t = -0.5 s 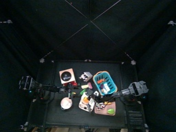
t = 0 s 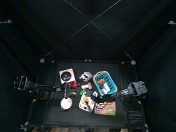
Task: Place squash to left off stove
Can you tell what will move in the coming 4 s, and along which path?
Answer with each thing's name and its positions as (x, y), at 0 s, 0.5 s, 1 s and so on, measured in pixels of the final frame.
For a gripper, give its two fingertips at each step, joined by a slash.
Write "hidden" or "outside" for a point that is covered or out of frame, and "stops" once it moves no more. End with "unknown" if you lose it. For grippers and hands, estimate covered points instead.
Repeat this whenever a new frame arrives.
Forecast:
orange toy squash: (86, 100) (86, 100) (86, 100) (86, 99) (85, 98) (85, 97) (83, 97) (77, 99) (78, 98)
robot's right gripper: (85, 102)/(87, 97) (84, 102)/(87, 96) (84, 101)/(87, 96) (84, 101)/(87, 96) (84, 101)/(87, 96) (85, 101)/(87, 97) (84, 100)/(86, 96) (77, 104)/(78, 99) (75, 103)/(77, 97)

